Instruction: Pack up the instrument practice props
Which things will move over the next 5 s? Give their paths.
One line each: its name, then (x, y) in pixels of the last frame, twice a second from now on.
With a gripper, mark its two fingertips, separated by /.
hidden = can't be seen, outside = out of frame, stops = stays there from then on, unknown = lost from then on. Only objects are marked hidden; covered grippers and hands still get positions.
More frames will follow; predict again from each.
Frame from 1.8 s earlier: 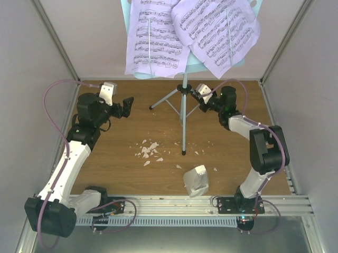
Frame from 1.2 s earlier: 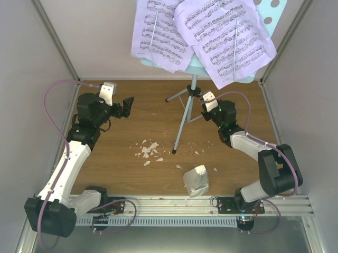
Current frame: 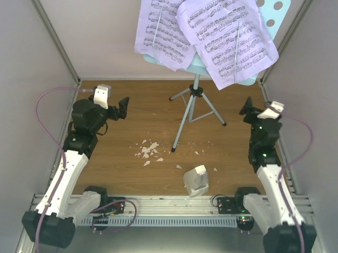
lavender sheet music page: (227, 38) (227, 38) (226, 38) (226, 38) (226, 38) (226, 38) (226, 38) (225, 38) (225, 40) (223, 40) (203, 46)
robot's left gripper: (107, 93)/(128, 98) (126, 77)/(143, 89) (170, 52)/(178, 61) (176, 37)/(184, 45) (188, 33)/(194, 39) (180, 38)/(189, 45) (190, 32)/(196, 38) (194, 35)/(194, 35) (194, 35)/(194, 35) (194, 35)/(194, 36) (174, 46)/(174, 46)
robot's right gripper: (249, 98)/(271, 105) (267, 72)/(295, 70) (238, 56)/(252, 51) (240, 52)/(251, 48) (238, 51)/(248, 47) (234, 50)/(244, 47) (233, 51)/(242, 48) (232, 49)/(241, 47) (228, 46)/(230, 46) stops

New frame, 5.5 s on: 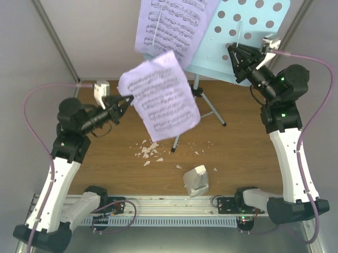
lavender sheet music page: (160, 96) (153, 139) (154, 149) (154, 155) stops
robot's left gripper: (132, 96)/(132, 97) (134, 139)/(134, 139) (133, 149)/(133, 149) (127, 152)/(137, 147) (119, 143)/(132, 136) (120, 108)/(134, 106) (137, 64)/(150, 71) (148, 45)/(159, 49) (158, 39)/(163, 42) (163, 40)/(163, 40) (162, 41)/(163, 42)
robot's right gripper: (229, 47)/(233, 45) (226, 55)/(247, 45) (235, 63)/(258, 53) (234, 64)/(258, 55) (240, 68)/(265, 58) (209, 81)/(223, 63) (187, 66)/(206, 54) (188, 45)/(208, 39) (192, 38)/(209, 34) (193, 31)/(198, 29) (201, 27)/(201, 27)

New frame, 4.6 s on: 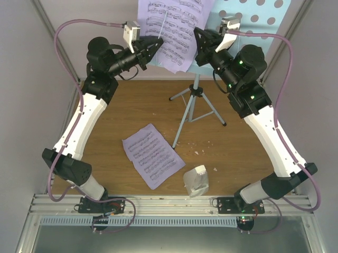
lavender sheet music page: (171, 31) (179, 28) (281, 27) (216, 59) (157, 109) (143, 141) (136, 160) (137, 164) stops
robot's left gripper: (162, 41)/(163, 41) (162, 41)/(163, 41) (156, 37)/(163, 43) (115, 49)/(135, 58) (81, 81)/(108, 81) (79, 95)/(105, 93) (70, 96)/(98, 92) (69, 95)/(97, 92) (74, 94)/(100, 92) (122, 92)/(140, 97) (117, 91)/(138, 97)
robot's right gripper: (196, 29)/(196, 29) (203, 27)/(203, 27) (288, 45)/(288, 45) (210, 80)/(210, 80) (180, 112)/(180, 112) (152, 137)/(152, 137) (148, 151)/(148, 151) (149, 150)/(153, 147) (149, 137)/(161, 126) (197, 121)/(208, 120) (208, 107)/(210, 114)

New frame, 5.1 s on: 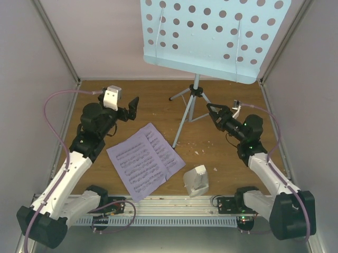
robot's right gripper: (207, 105)/(210, 112) (198, 95)/(200, 104) (197, 94)/(198, 99) (197, 96)/(198, 97) (197, 96)/(198, 96) (196, 96)/(198, 95) (199, 96)/(201, 95) (199, 96)/(206, 91) (211, 104)/(229, 97) (210, 100)/(213, 108) (210, 88)/(207, 100)

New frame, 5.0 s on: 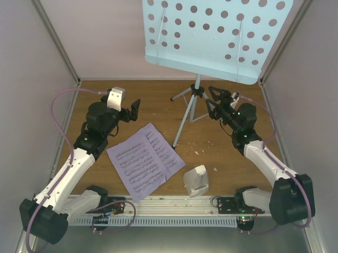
robot's left gripper: (118, 94)/(140, 100) (119, 94)/(140, 100) (118, 93)/(140, 100) (118, 93)/(140, 100) (118, 93)/(140, 100) (119, 94)/(140, 100) (119, 94)/(140, 100) (120, 94)/(141, 101) (144, 101)/(158, 110) (179, 112)/(185, 119) (183, 111)/(188, 118)
robot's right gripper: (209, 88)/(206, 100) (202, 92)/(200, 102) (201, 94)/(200, 98) (201, 94)/(201, 95) (201, 93)/(202, 94) (201, 92)/(202, 93) (202, 91)/(206, 92) (223, 103)/(238, 106) (225, 89)/(233, 89) (205, 81)/(208, 75) (196, 80)/(196, 75)

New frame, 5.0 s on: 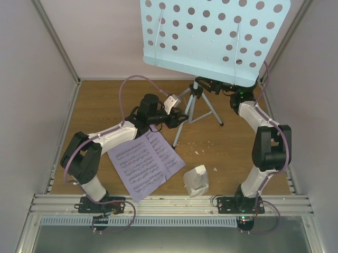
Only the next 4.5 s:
light blue music stand: (210, 53) (210, 53) (209, 53) (210, 54) (211, 55) (216, 54) (220, 53) (223, 52) (225, 54) (230, 59)
robot's left gripper: (183, 111)/(188, 117) (184, 112)/(188, 116) (185, 112)/(189, 116) (187, 114)/(188, 115) (188, 113)/(190, 115) (191, 111)/(192, 112) (193, 110)/(194, 111) (195, 110)/(196, 112) (196, 112)/(198, 113) (195, 99)/(201, 108)
robot's right gripper: (196, 80)/(196, 75) (196, 77)/(196, 73) (196, 74)/(196, 70) (196, 73)/(196, 70) (197, 75)/(198, 72) (198, 76)/(200, 74) (201, 77)/(203, 74) (205, 78)/(207, 75) (205, 79)/(207, 78) (205, 85)/(207, 84)

